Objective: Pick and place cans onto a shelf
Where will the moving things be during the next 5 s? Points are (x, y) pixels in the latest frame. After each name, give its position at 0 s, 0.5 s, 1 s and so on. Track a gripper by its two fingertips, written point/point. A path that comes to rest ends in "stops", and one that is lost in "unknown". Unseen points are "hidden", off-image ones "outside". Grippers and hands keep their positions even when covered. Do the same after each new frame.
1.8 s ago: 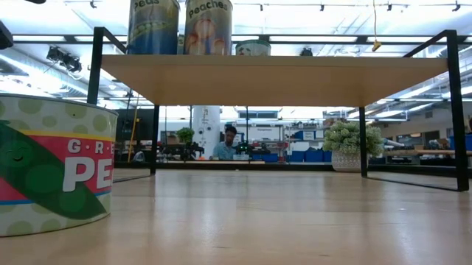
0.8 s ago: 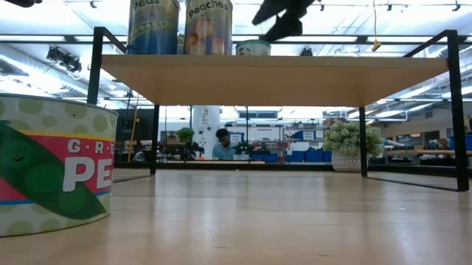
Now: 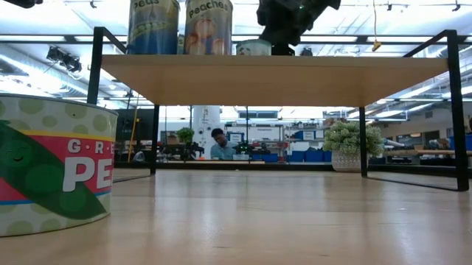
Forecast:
mixed veggies can: (254, 59) (271, 46) (280, 40) (293, 34) (317, 27) (328, 29) stops
robot's right gripper: (254, 53)/(258, 72) (274, 46)/(270, 69) (272, 25)/(268, 48) (287, 30)/(279, 54) (323, 25)/(306, 49) (321, 13)/(309, 39) outside outside stops

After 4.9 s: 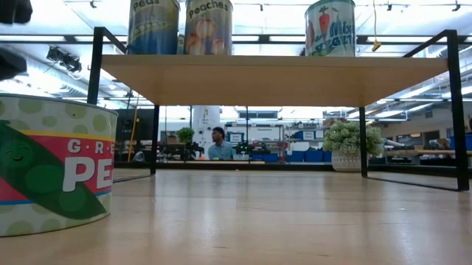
small red and white can: hidden hidden hidden hidden hidden hidden (276, 22) (269, 45) (264, 63) hidden hidden
robot's left gripper: outside outside outside outside outside (269, 7)/outside (267, 45)/(278, 26) (269, 65)/(273, 55) (265, 75)/(268, 67) (264, 67)/(268, 61) (260, 73)/(265, 67)

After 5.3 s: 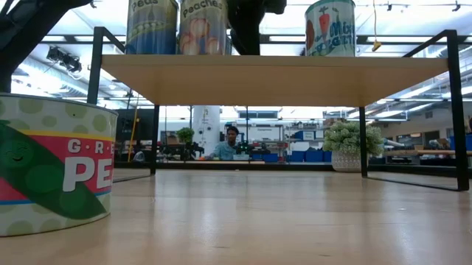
robot's left gripper: (254, 75)/(257, 68) (266, 31)/(277, 18) outside outside outside outside outside outside outside (47, 61)/outside (96, 129)/outside
robot's right gripper: outside outside/(325, 0) (306, 29)/(307, 48) (281, 73)/(286, 83) (271, 62)/(272, 76) (269, 46)/(266, 68) outside/(277, 19) outside outside outside outside

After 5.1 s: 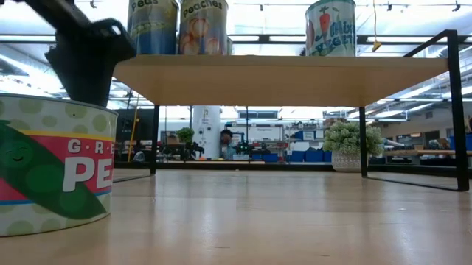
short dotted green peas can: (47, 164) (64, 109) (93, 16) (179, 8) (265, 1) (261, 18) (257, 35) (262, 35) (264, 42) stops
robot's left gripper: (98, 136)/outside (102, 164)/outside (144, 41)/outside outside outside (267, 33)/(268, 11) (263, 55)/(258, 36) (266, 57)/(260, 37) (273, 38)/(272, 18) outside outside

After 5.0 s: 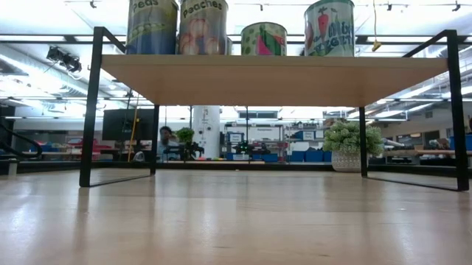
short dotted green peas can: (264, 42) (263, 43) (260, 46) (257, 36) stops
robot's right gripper: outside (284, 23)/(262, 41) (260, 27)/(261, 52) outside/(253, 28) outside/(248, 27) (258, 20)/(247, 42) (257, 42)/(259, 60) (256, 42)/(263, 62) (262, 12)/(250, 41) (269, 25)/(245, 41) (267, 27)/(247, 43)

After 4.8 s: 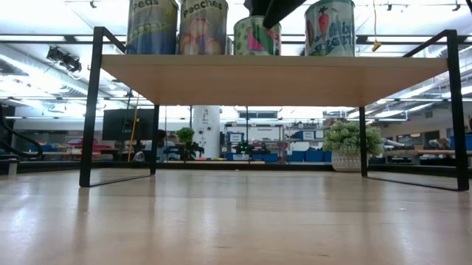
mixed veggies can: (330, 29) (330, 29) (330, 29) (330, 29) (330, 29) (330, 29) (328, 30) (324, 30) (320, 30) (302, 32) (302, 32)
short dotted green peas can: (257, 37) (256, 36) (255, 42) (253, 44) stops
robot's right gripper: (267, 27)/(247, 44) (263, 26)/(249, 45) (250, 33)/(258, 52) (244, 31)/(259, 55) (243, 26)/(260, 53) (252, 3)/(266, 34) outside/(301, 20) outside/(342, 15) (357, 30)/(355, 50) (329, 30)/(332, 52) (348, 11)/(348, 36)

